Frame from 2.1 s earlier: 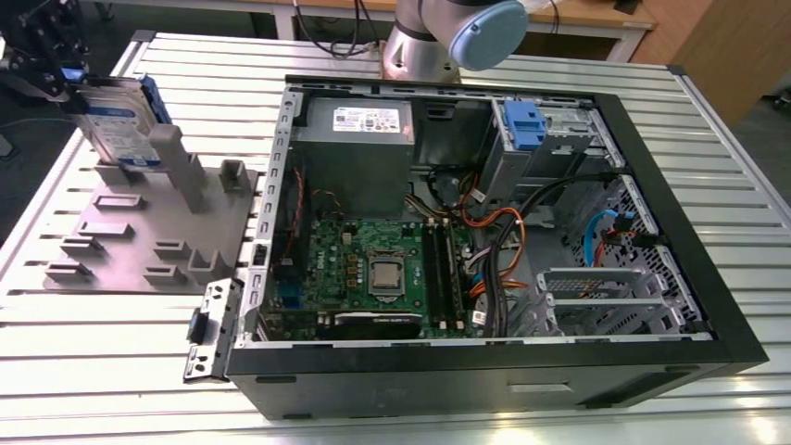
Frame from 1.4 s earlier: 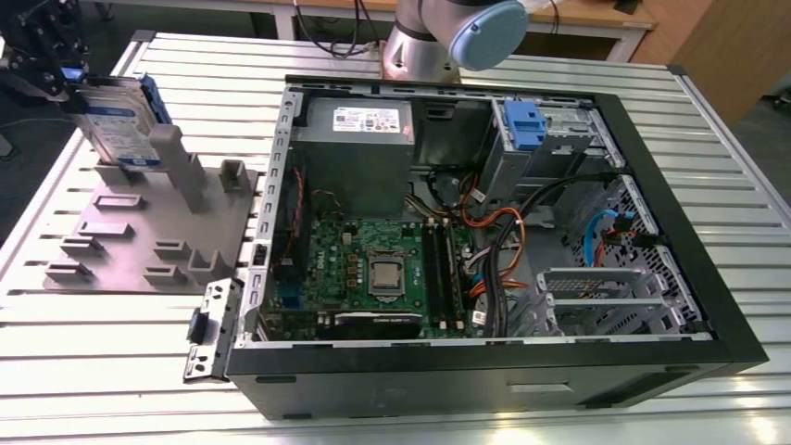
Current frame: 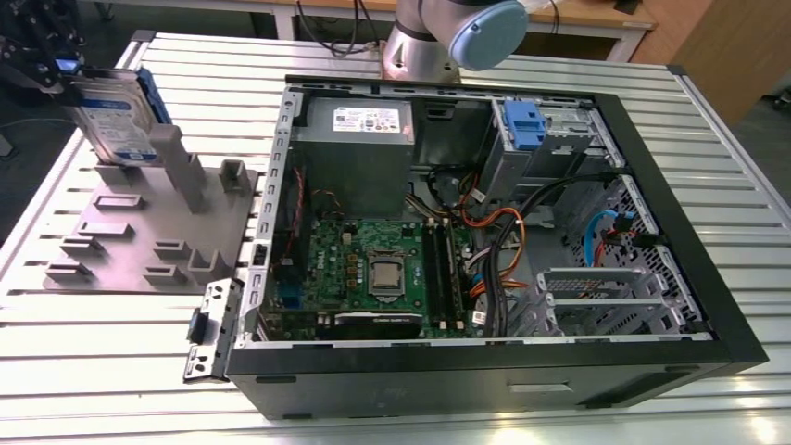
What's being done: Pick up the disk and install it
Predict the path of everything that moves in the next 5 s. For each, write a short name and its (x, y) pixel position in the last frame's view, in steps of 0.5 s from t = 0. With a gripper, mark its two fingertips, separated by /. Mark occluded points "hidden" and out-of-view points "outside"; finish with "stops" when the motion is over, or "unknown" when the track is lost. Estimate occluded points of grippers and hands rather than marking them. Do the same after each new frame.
hard disk in blue caddy: (121, 117) (120, 116) (119, 114) (117, 111) (117, 109) (116, 107) (115, 106) (114, 104) stops
gripper: (85, 90)/(75, 104) (84, 87)/(73, 102) (82, 85)/(71, 99) (81, 82)/(70, 97) (79, 80)/(68, 94) (78, 78)/(67, 93) (77, 77)/(66, 91) (77, 76)/(66, 91) (76, 75)/(65, 90) (74, 71)/(62, 86) (71, 67)/(60, 81)

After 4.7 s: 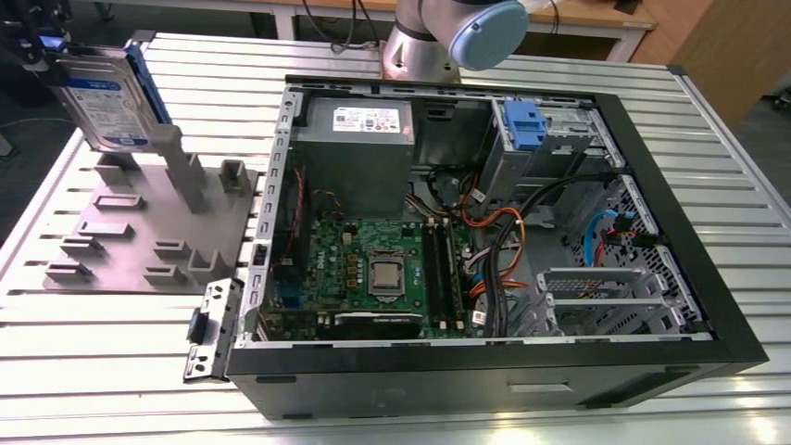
hard disk in blue caddy: (112, 100) (112, 99) (111, 97) (110, 96) (110, 95) (109, 94) (109, 92) (108, 91) stops
gripper: (73, 70)/(61, 84) (70, 65)/(59, 80) (70, 65)/(58, 79) (70, 64)/(58, 79) (69, 64)/(58, 78) (69, 63)/(57, 78) (68, 61)/(56, 76) (67, 60)/(55, 74) (66, 58)/(54, 72) stops

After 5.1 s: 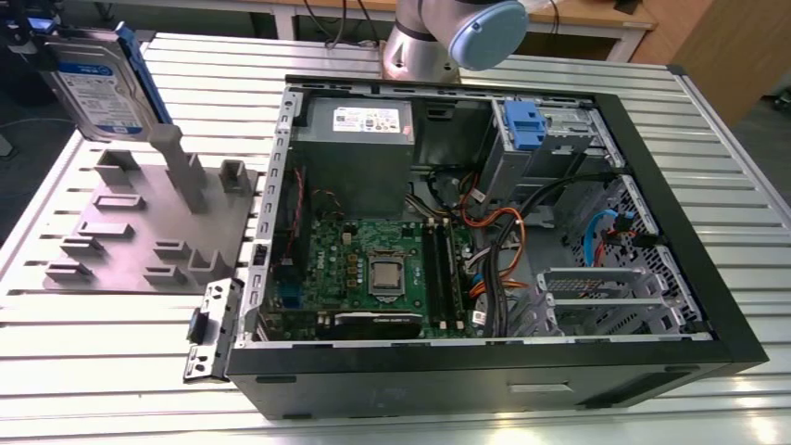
hard disk in blue caddy: (104, 85) (104, 85) (103, 84) (101, 80) (99, 75) (97, 73) (95, 70) (94, 67) (93, 64) stops
gripper: (64, 54)/(51, 69) (63, 54)/(51, 68) (62, 53)/(50, 67) (60, 49)/(47, 63) (57, 43)/(44, 58) (54, 39)/(41, 53) (52, 35)/(39, 49) (49, 31)/(36, 46) (47, 27)/(34, 42) (45, 24)/(32, 39) (44, 22)/(30, 36)

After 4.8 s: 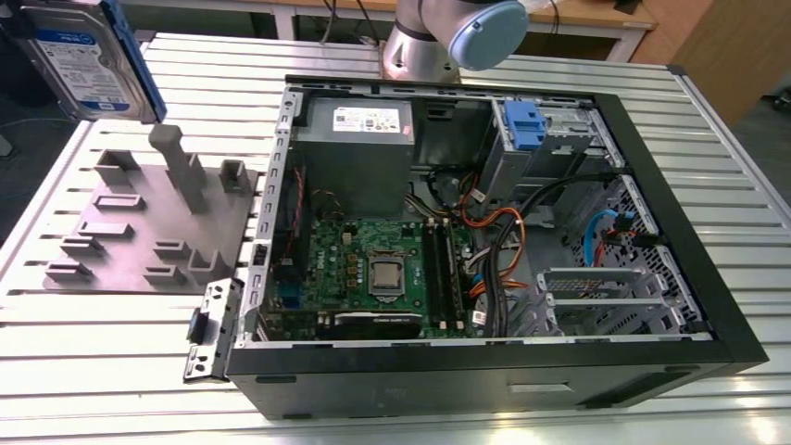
hard disk in blue caddy: (91, 61) (90, 58) (89, 56) (88, 54) (87, 52) (85, 49) (84, 47) (83, 44) (81, 42) stops
gripper: (44, 23)/(30, 37) (43, 21)/(29, 35) (42, 18)/(28, 33) (40, 16)/(26, 30) (38, 13)/(24, 27) (36, 9)/(22, 24) (34, 6)/(19, 20) (31, 1)/(16, 15) outside/(13, 10) outside/(10, 6) outside/(7, 1)

